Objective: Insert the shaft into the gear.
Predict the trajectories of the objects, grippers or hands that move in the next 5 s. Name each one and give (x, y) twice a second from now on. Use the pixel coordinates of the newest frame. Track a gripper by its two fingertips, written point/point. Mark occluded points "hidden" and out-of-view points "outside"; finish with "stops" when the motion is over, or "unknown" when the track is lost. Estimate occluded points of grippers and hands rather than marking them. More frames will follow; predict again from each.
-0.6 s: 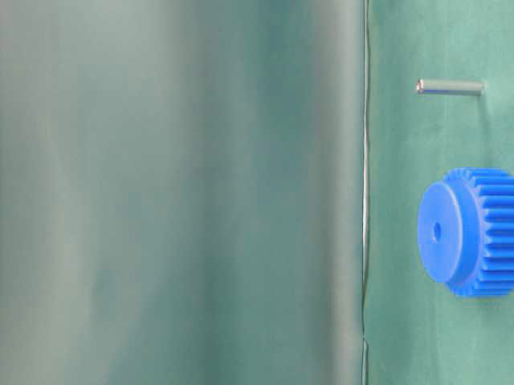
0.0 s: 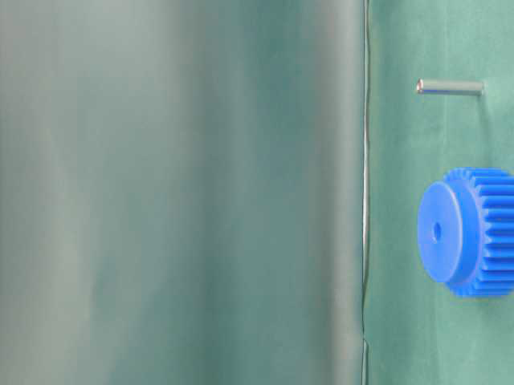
silver metal shaft: (450, 87) (450, 87) (450, 87) (450, 87) (441, 87) (375, 91) (343, 148) (362, 197) (389, 227) (429, 232) (452, 231)
black robot gripper: outside outside outside (438, 89)/(408, 95) (422, 90)/(407, 95) (353, 93)/(344, 97) (319, 150)/(312, 155) (338, 200)/(331, 204) (366, 231)/(358, 235) (406, 236)/(398, 240) (432, 234)/(425, 237)

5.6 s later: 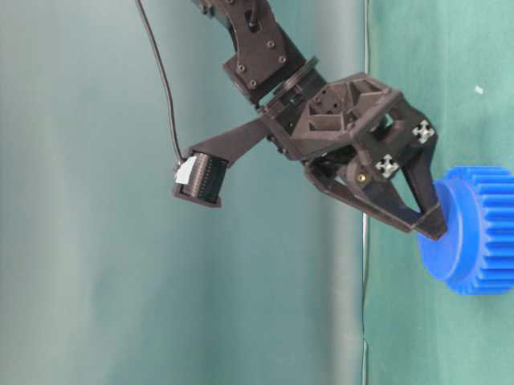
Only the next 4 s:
black robot gripper: (440, 235)/(410, 229) (352, 213)/(326, 209) (266, 168)/(247, 170) (205, 53)/(194, 70) outside outside outside outside outside

